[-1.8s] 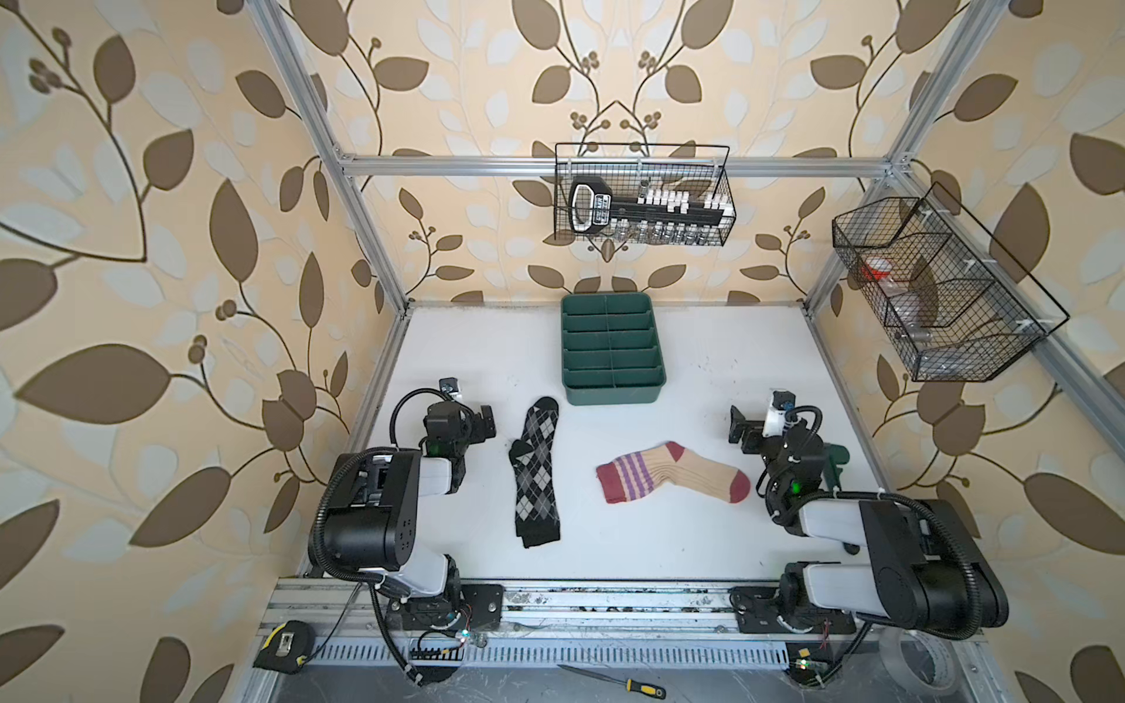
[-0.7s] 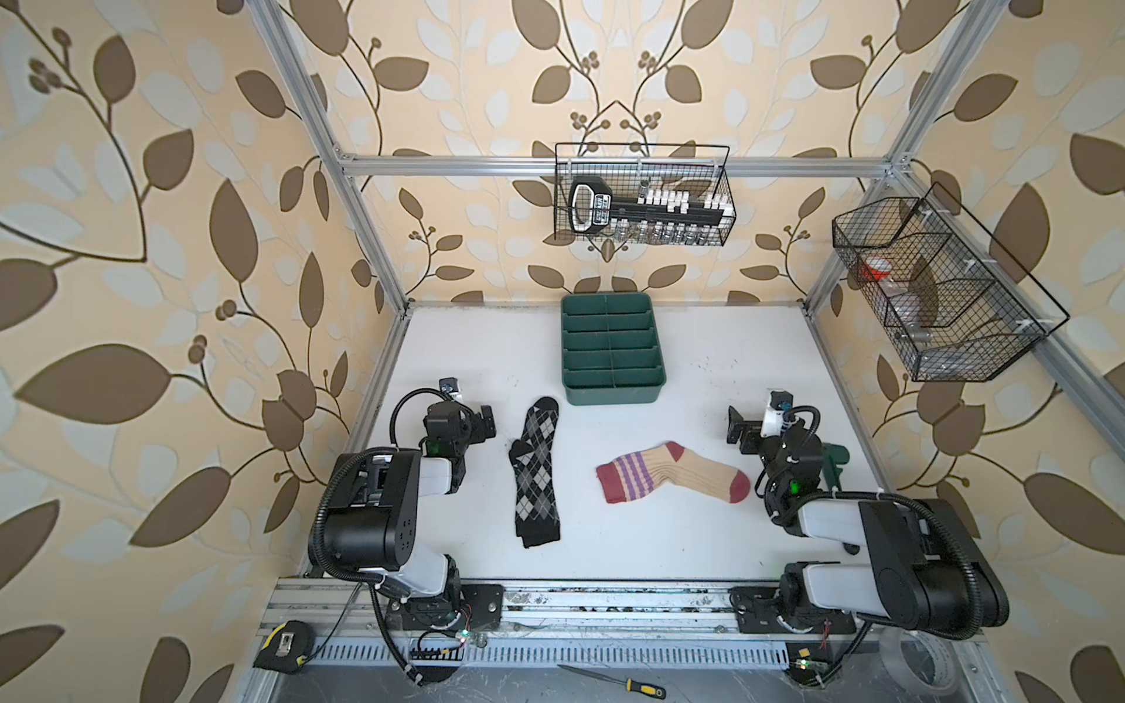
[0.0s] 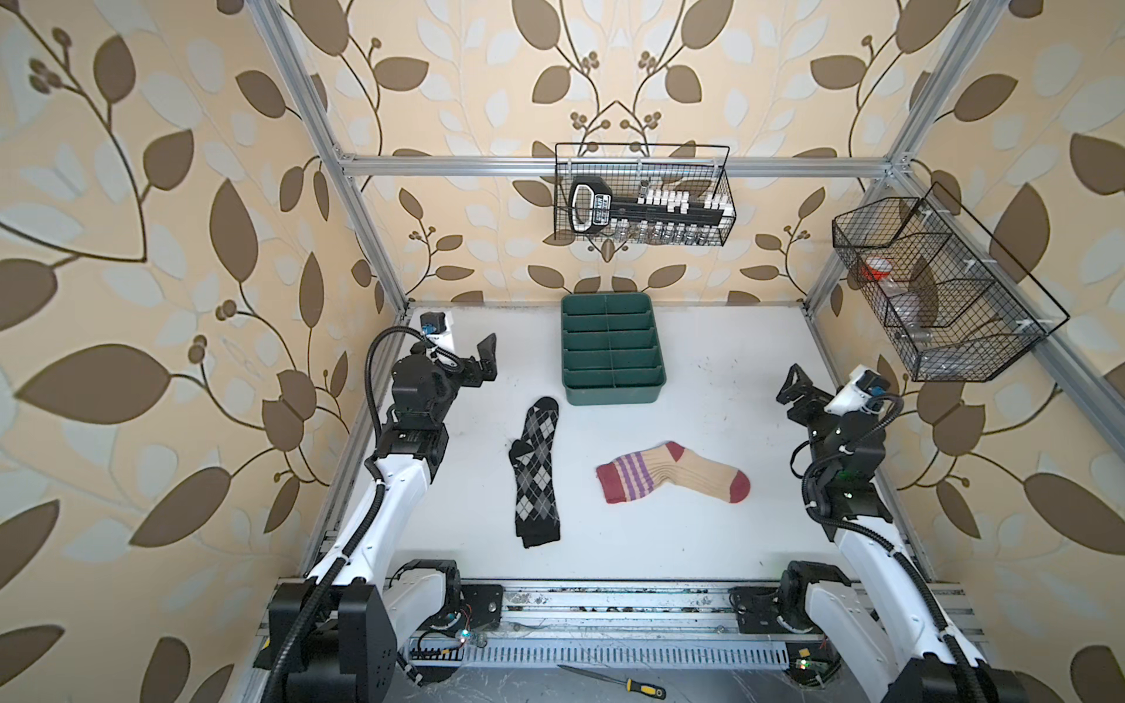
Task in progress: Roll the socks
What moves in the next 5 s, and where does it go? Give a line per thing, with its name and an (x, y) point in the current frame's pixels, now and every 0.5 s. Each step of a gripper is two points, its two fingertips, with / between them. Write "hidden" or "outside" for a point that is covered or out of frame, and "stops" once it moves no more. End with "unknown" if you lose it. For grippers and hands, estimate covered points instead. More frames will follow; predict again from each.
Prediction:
beige and red striped sock: (672, 471) (672, 471) (672, 471) (672, 471) (672, 471) (672, 471) (693, 459) (693, 452) (694, 446) stops
robot's left gripper: (447, 335)/(493, 337) (492, 346)/(528, 336) (574, 417)/(612, 442) (592, 457)/(620, 502) (593, 453)/(622, 498) (593, 453)/(622, 498) (589, 459)/(605, 515) (588, 450)/(607, 506) (554, 422)/(593, 464) (528, 419)/(574, 447) (528, 419)/(574, 447)
robot's right gripper: (794, 366)/(837, 387) (775, 358)/(811, 380) (725, 432)/(767, 450) (740, 480)/(769, 506) (742, 493)/(753, 504) (744, 484)/(746, 485) (764, 437)/(765, 437) (748, 404)/(764, 407) (690, 388)/(729, 386) (641, 465)/(673, 453) (649, 455)/(673, 454)

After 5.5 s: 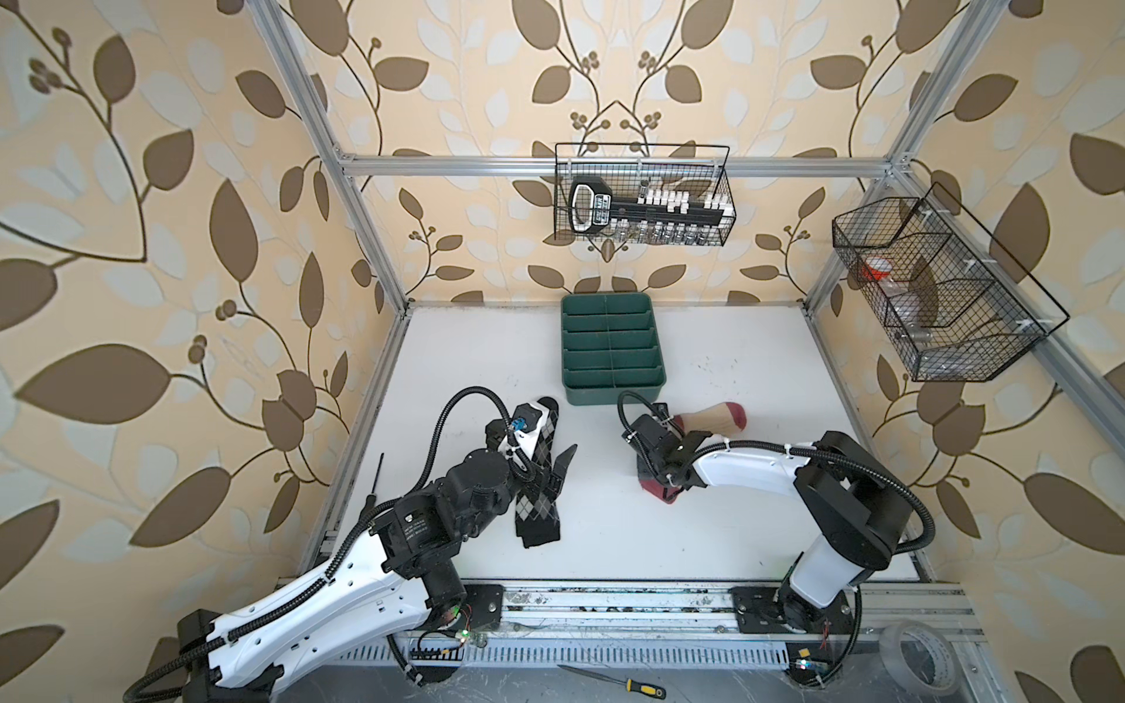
beige and red striped sock: (686, 445) (622, 485) (622, 485) (622, 485) (622, 485) (622, 485) (622, 485) (622, 485) (622, 485) (623, 484) (626, 475)
green divided organizer tray: (612, 348) (612, 348) (612, 348) (612, 348) (612, 348) (611, 348) (606, 346) (592, 341) (564, 333) stops
robot's left gripper: (527, 419)/(573, 446) (515, 407)/(565, 432) (506, 398)/(559, 412) (519, 384)/(560, 375) (541, 377)/(576, 372) (549, 366)/(569, 364) (557, 356)/(561, 356) (544, 350)/(547, 350) (507, 344)/(514, 344) (474, 321)/(518, 313) (528, 375)/(573, 381)
robot's right gripper: (655, 459)/(658, 459) (603, 515)/(607, 513) (614, 462)/(641, 452) (657, 436)/(691, 438) (652, 457)/(684, 458) (649, 456)/(680, 456) (645, 459)/(676, 459) (646, 463)/(678, 463) (644, 459)/(673, 463) (642, 446)/(656, 448) (647, 429)/(649, 429)

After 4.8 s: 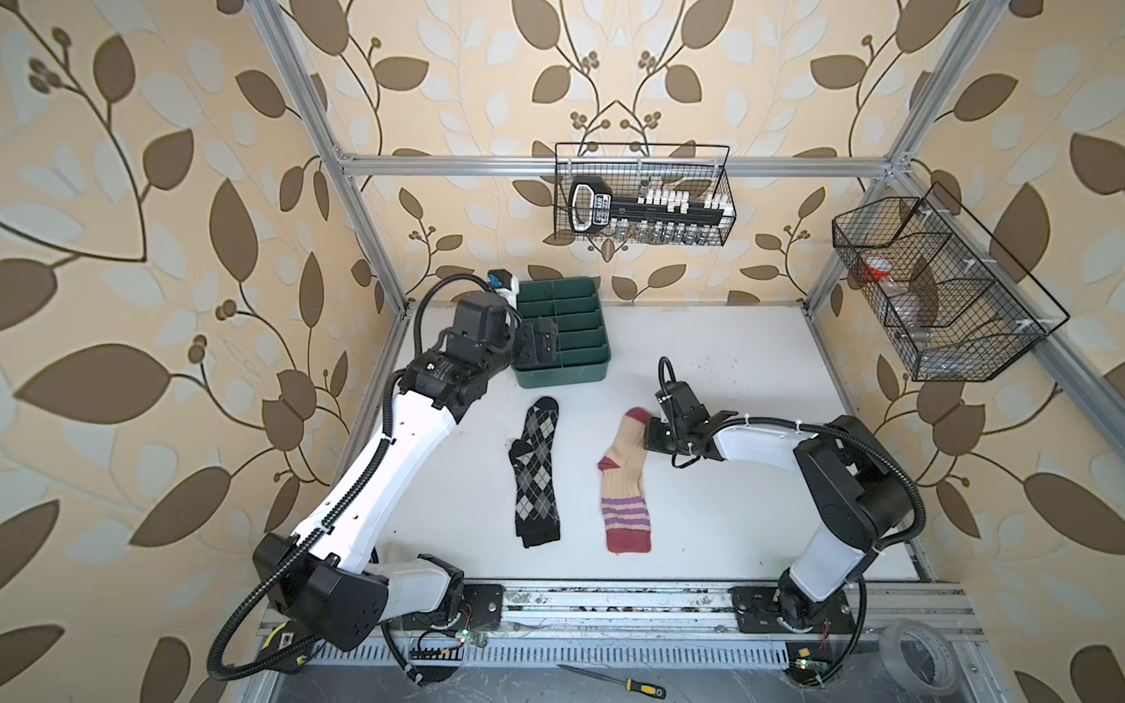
robot's left gripper: (504, 329)/(553, 328) (543, 413)/(585, 429) (598, 459)/(611, 515) (629, 523)/(617, 562) (634, 517)/(628, 547) (637, 508)/(634, 540) (638, 505)/(638, 533) (639, 509)/(640, 529) (633, 522)/(633, 526) (619, 525)/(619, 530) (613, 521)/(613, 525)
robot's right gripper: (648, 437)/(651, 438) (644, 418)/(653, 420) (688, 378)/(714, 382) (710, 402)/(738, 410) (712, 401)/(739, 410) (712, 399)/(739, 408) (711, 399)/(737, 408) (710, 400)/(737, 408) (711, 399)/(737, 407) (691, 407)/(721, 397) (694, 461)/(717, 426)

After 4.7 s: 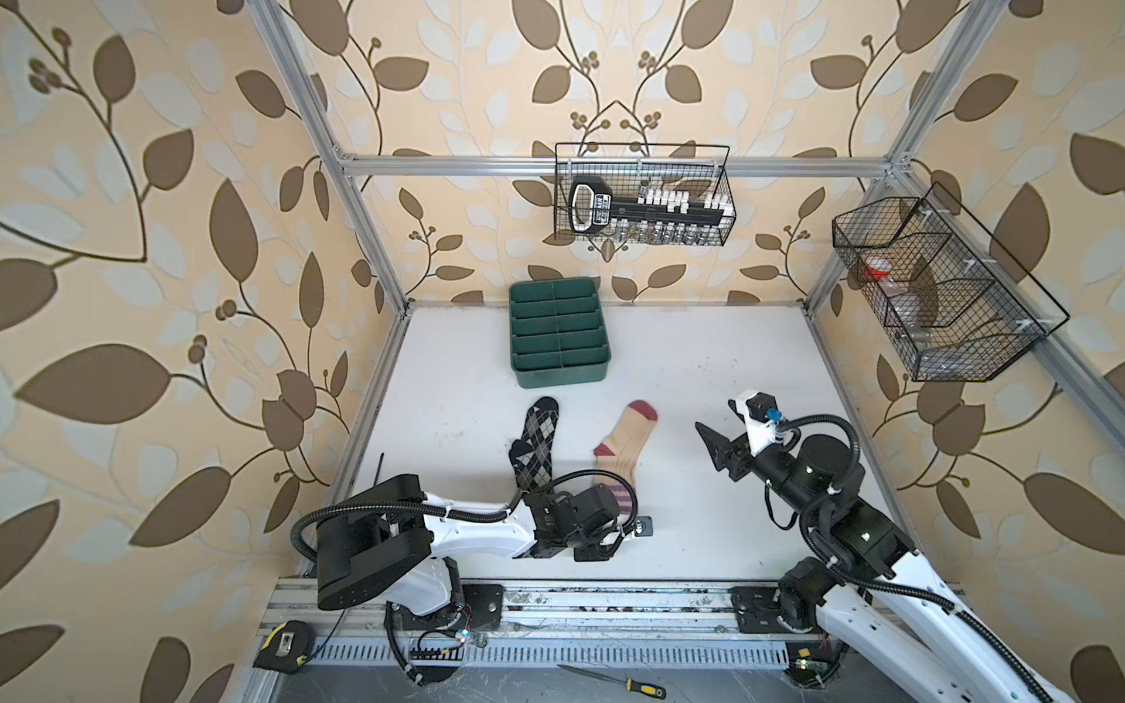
robot's left gripper: (613, 527)/(614, 531) (613, 514)/(613, 517) (616, 512)/(617, 514) (615, 513)/(616, 515) (614, 511)/(615, 514) (613, 512)/(614, 515) (612, 513)/(613, 516) (606, 481)/(619, 512) (543, 404)/(577, 448) (548, 427)/(563, 480) (579, 468)/(574, 518)
robot's right gripper: (697, 423)/(728, 403) (696, 482)/(710, 445) (672, 554)/(666, 516) (636, 552)/(632, 517) (630, 531)/(629, 506) (628, 526)/(627, 511) (626, 518)/(625, 512) (627, 515)/(627, 513) (628, 503)/(628, 502) (636, 528)/(636, 526) (632, 525)/(632, 523)

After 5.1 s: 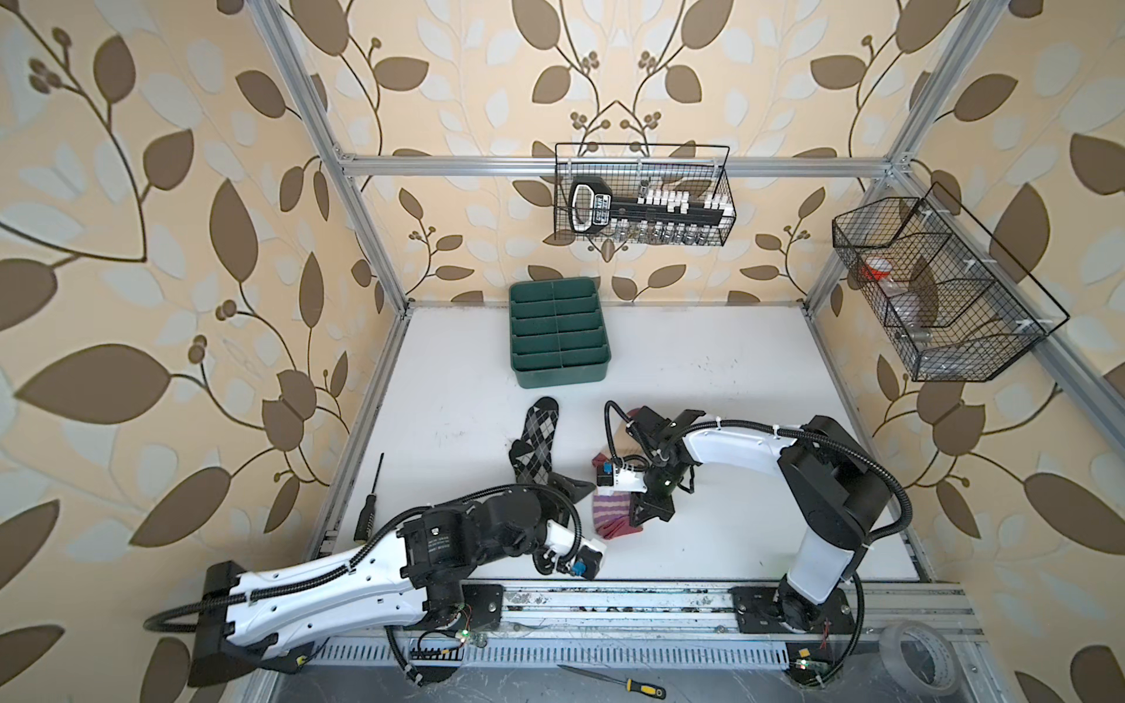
robot's left gripper: (592, 486)/(581, 534) (611, 517)/(594, 552) (605, 517)/(587, 549) (615, 525)/(598, 552) (618, 528)/(609, 543) (621, 524)/(609, 545) (616, 510)/(609, 529) (618, 508)/(615, 521) (613, 514)/(611, 523) (599, 511)/(597, 522) (609, 510)/(610, 522)
robot's right gripper: (632, 524)/(632, 522) (633, 523)/(632, 522) (633, 520)/(632, 519) (634, 517)/(634, 516) (634, 517)/(634, 516) (634, 516)/(634, 515) (633, 513)/(633, 512) (634, 513)/(634, 511) (636, 511)/(637, 496) (672, 433)/(683, 413) (673, 463)/(681, 444)

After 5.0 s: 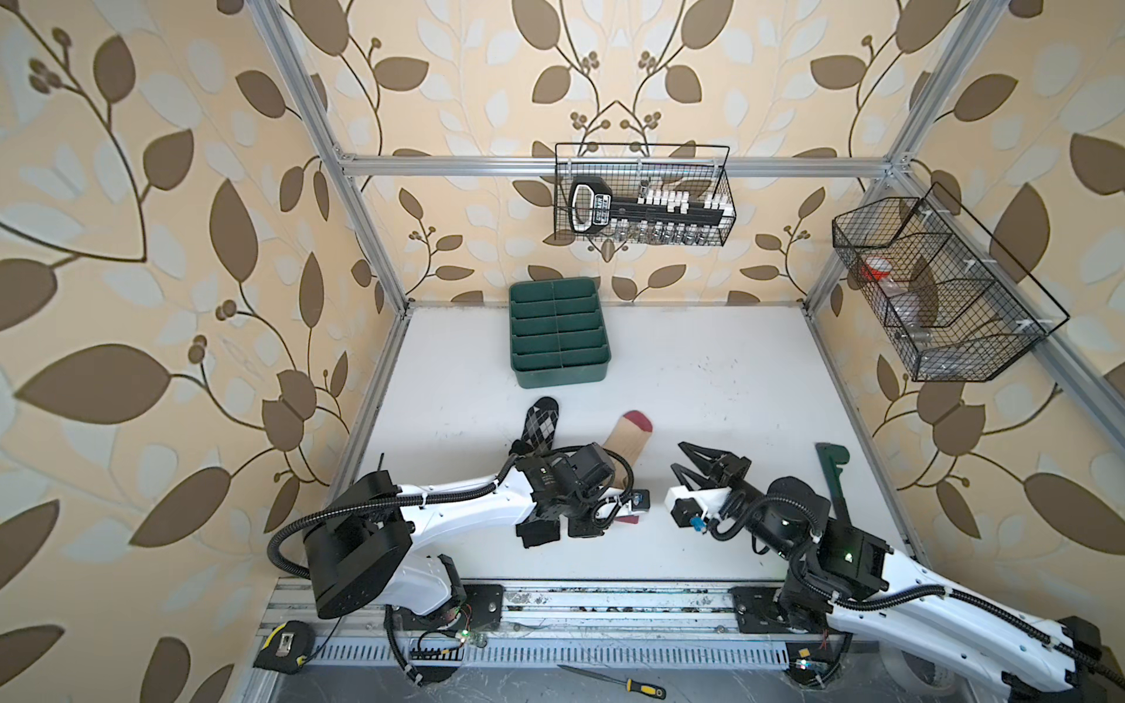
robot's left gripper: (609, 510)/(610, 522) (612, 525)/(617, 534) (616, 524)/(622, 530) (616, 524)/(622, 528) (614, 529)/(620, 532) (613, 530)/(619, 534) (612, 532)/(619, 536) (594, 483)/(622, 508) (550, 415)/(578, 468) (565, 453)/(557, 502) (594, 539)/(564, 565)
robot's right gripper: (673, 463)/(681, 444) (679, 493)/(678, 476) (664, 544)/(655, 527) (653, 552)/(641, 532) (640, 539)/(630, 519) (637, 529)/(629, 509) (629, 525)/(626, 515) (629, 528)/(628, 525) (618, 526)/(617, 522) (623, 528)/(622, 526) (622, 533)/(622, 531)

